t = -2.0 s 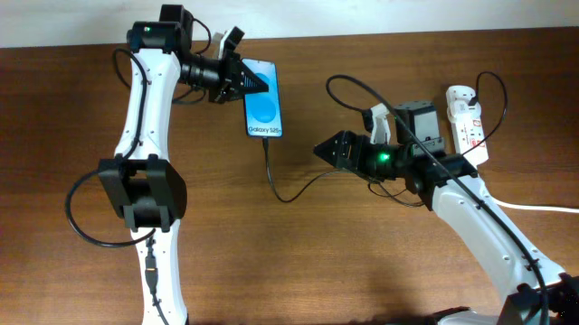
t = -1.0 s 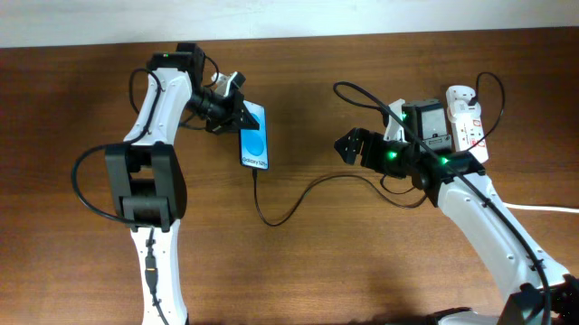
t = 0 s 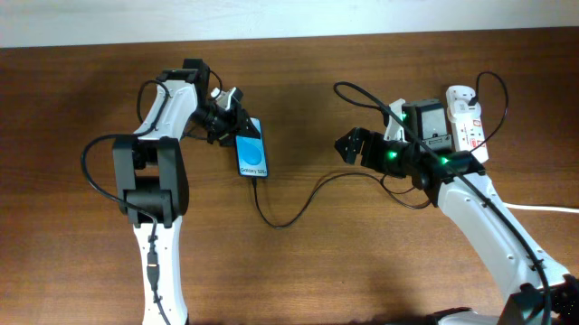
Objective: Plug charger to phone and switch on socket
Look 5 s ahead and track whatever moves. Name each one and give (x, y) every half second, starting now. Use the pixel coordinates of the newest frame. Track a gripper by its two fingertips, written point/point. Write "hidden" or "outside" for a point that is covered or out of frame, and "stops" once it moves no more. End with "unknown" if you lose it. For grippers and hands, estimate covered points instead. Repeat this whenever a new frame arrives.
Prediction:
robot's left gripper: (250, 142)/(260, 137) (236, 144)/(256, 136) (202, 131)/(237, 124) stops
robot's right gripper: (338, 144)/(371, 155) (338, 144)/(371, 155) (338, 145)/(371, 155) (356, 122)/(394, 130) (374, 130)/(415, 133) (370, 139)/(409, 138) (368, 144)/(406, 141) (369, 149)/(406, 144) (368, 154)/(406, 147) (377, 146)/(419, 143) (389, 140)/(435, 142)

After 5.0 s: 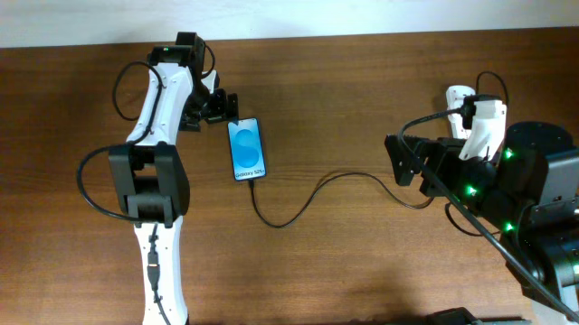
robot's right gripper: (389, 140)/(435, 142) (389, 140)/(435, 142) (388, 142)/(434, 144) (388, 143)/(434, 145) (385, 146)/(432, 144) (395, 123)/(444, 123) (491, 105)/(549, 127) (513, 116)/(566, 146) (572, 131)/outside (559, 126)/outside (568, 106)/outside

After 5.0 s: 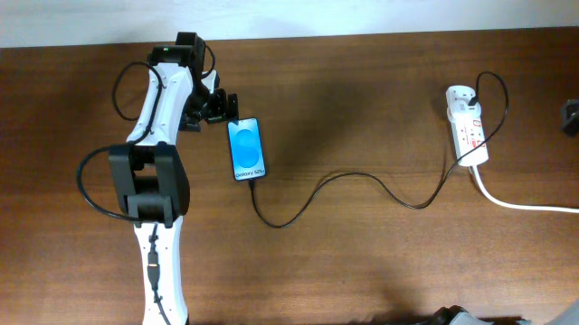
robot's right gripper: (568, 106)/outside outside outside (565, 107)/outside (522, 107)/(557, 123) (493, 114)/(525, 130) (495, 113)/(530, 128) (481, 121)/(516, 135) stops

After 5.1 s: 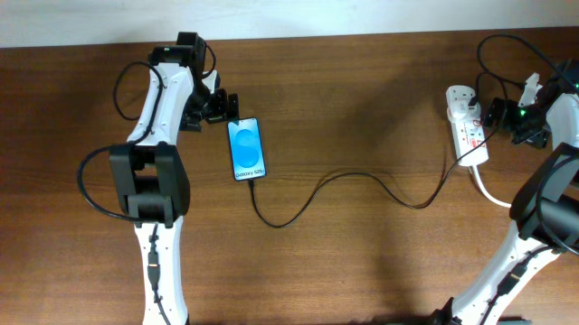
robot's right gripper: (481, 121)/(517, 136) (479, 122)/(515, 136) (478, 119)/(512, 134) (477, 120)/(511, 135) (476, 121)/(511, 136) (474, 124)/(508, 140) (546, 107)/outside (566, 41)/outside (438, 40)/(484, 45) (417, 57)/(465, 57) (424, 55)/(486, 31)

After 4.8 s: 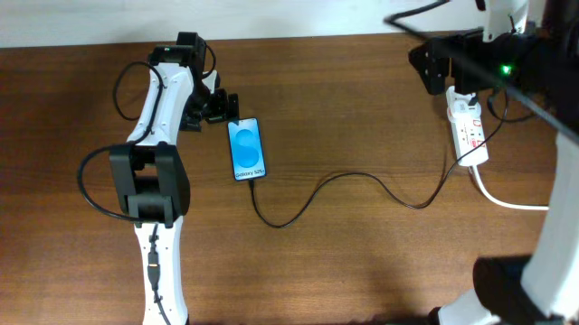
robot's left gripper: (201, 130)/(238, 124) (201, 130)/(238, 124) (201, 130)/(238, 124) (201, 130)/(238, 124) (201, 130)/(238, 124) (201, 130)/(238, 124) (197, 111)/(235, 104) (154, 91)/(201, 91) (149, 163)/(199, 169) (163, 197)/(211, 206) (162, 202)/(210, 211)
robot's right gripper: (412, 56)/(468, 40) (419, 97)/(480, 66) (402, 181)/(455, 158) (392, 201)/(440, 183) (389, 205)/(436, 188) stops

